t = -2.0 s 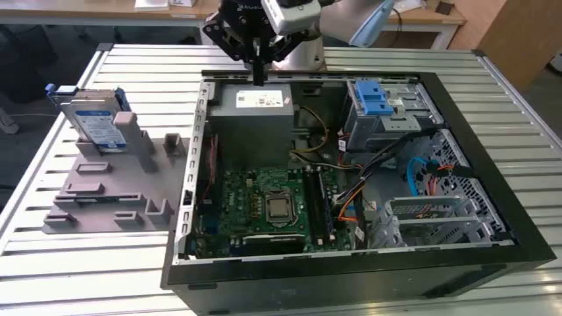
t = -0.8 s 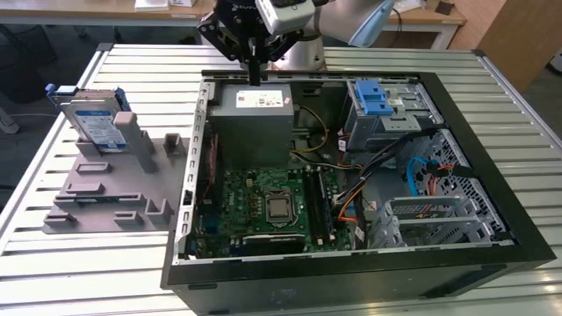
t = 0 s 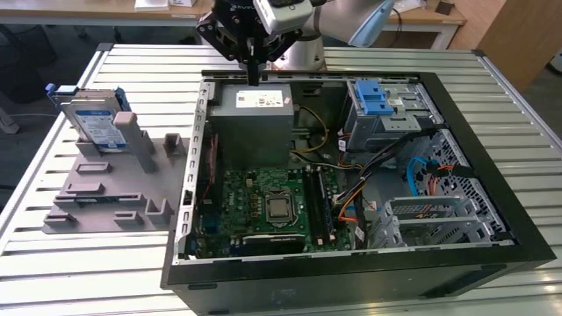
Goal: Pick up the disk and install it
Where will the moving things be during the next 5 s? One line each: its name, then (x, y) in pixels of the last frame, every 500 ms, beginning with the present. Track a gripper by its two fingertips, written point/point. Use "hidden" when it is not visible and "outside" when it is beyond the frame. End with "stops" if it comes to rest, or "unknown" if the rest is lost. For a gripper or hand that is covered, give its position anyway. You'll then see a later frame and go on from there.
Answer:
gripper: (255, 84)/(254, 84) (254, 84)/(253, 84) (245, 84)/(244, 84) (243, 84)/(243, 84) (242, 84)/(242, 84) (240, 84)/(240, 84) (239, 84)/(238, 84) (236, 85)/(236, 85) (233, 85)/(232, 85) (231, 85)/(231, 85) (227, 85)/(227, 85)

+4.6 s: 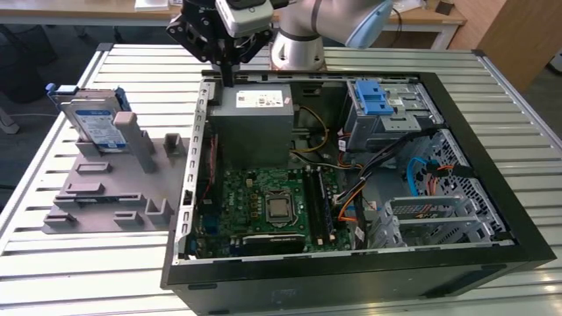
gripper: (231, 85)/(230, 85) (226, 85)/(226, 85) (223, 86)/(222, 86) (220, 86)/(220, 86) (218, 86)/(218, 86) (216, 86)/(216, 86) (215, 86)/(214, 86) (213, 86)/(212, 86) (211, 86)/(210, 86) (208, 87)/(207, 87) (200, 87)/(199, 87)

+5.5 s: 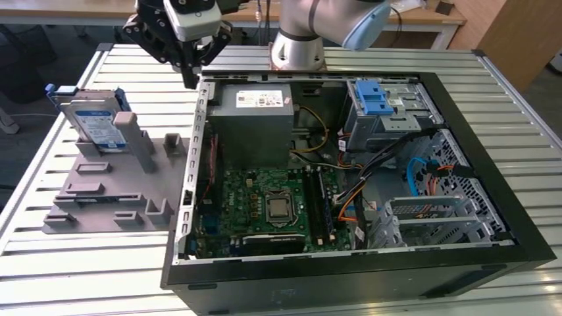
gripper: (194, 87)/(193, 87) (190, 87)/(189, 87) (188, 87)/(187, 86) (186, 86)/(185, 86) (183, 86)/(183, 86) (180, 87)/(180, 86) (177, 87)/(177, 87) (175, 87)/(174, 87) (173, 87)/(173, 87) (171, 87)/(170, 87) (168, 87)/(168, 87)

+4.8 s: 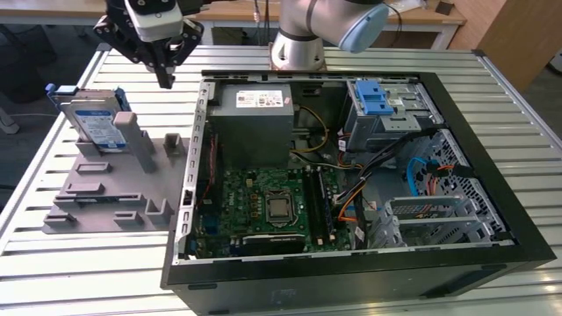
gripper: (169, 87)/(169, 87) (167, 87)/(166, 87) (164, 87)/(164, 87) (162, 88)/(162, 88) (159, 88)/(159, 88) (156, 88)/(156, 88) (154, 89)/(153, 89) (151, 89)/(151, 89) (149, 89)/(148, 89) (146, 90)/(146, 90) (143, 90)/(143, 90)

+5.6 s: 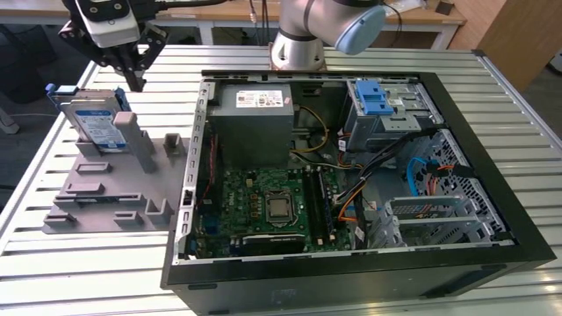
gripper: (140, 90)/(140, 90) (135, 90)/(135, 90) (129, 89)/(129, 89) (122, 87)/(121, 87) (117, 88)/(116, 88) (110, 88)/(109, 88) (99, 87)/(99, 87) (90, 86)/(89, 86) (80, 86)/(79, 86) (72, 87)/(72, 86) (66, 86)/(66, 86)

